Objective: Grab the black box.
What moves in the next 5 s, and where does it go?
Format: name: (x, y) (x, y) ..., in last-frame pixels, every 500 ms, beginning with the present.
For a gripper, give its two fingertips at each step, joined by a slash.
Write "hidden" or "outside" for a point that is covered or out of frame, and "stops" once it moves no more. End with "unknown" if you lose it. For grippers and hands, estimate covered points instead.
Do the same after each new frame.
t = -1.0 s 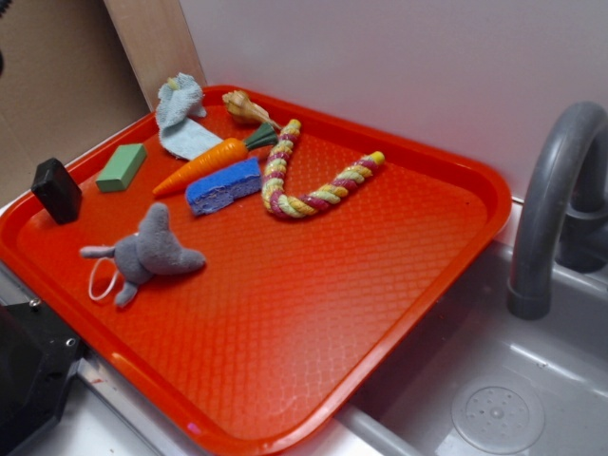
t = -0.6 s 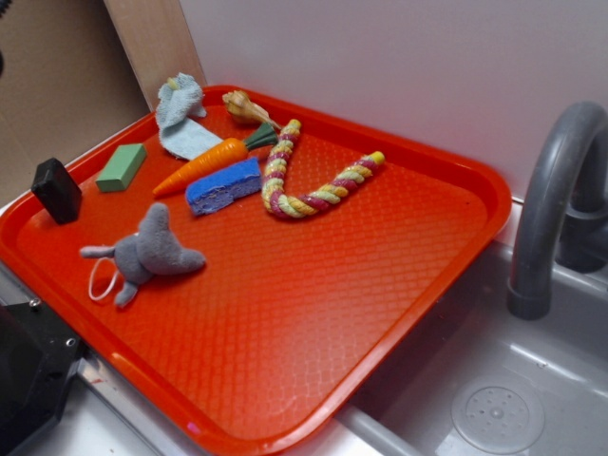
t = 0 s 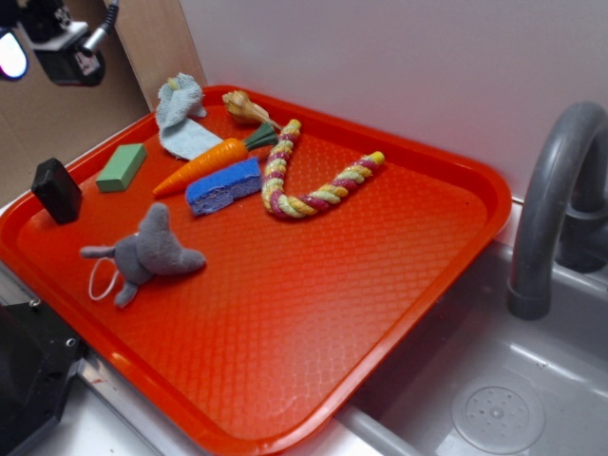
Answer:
black box: (57, 191) (57, 191) (57, 191) (57, 191) (57, 191) (57, 191) (65, 194) (75, 199) stops
robot's right gripper: (13, 72)/(76, 76) outside/(51, 106) outside/(49, 105) outside/(51, 169) outside/(31, 189) (7, 177)/(71, 168) (67, 167)/(127, 161) (64, 170)/(125, 163) (6, 137)/(72, 127) (4, 147)/(70, 136) (4, 184)/(72, 173)

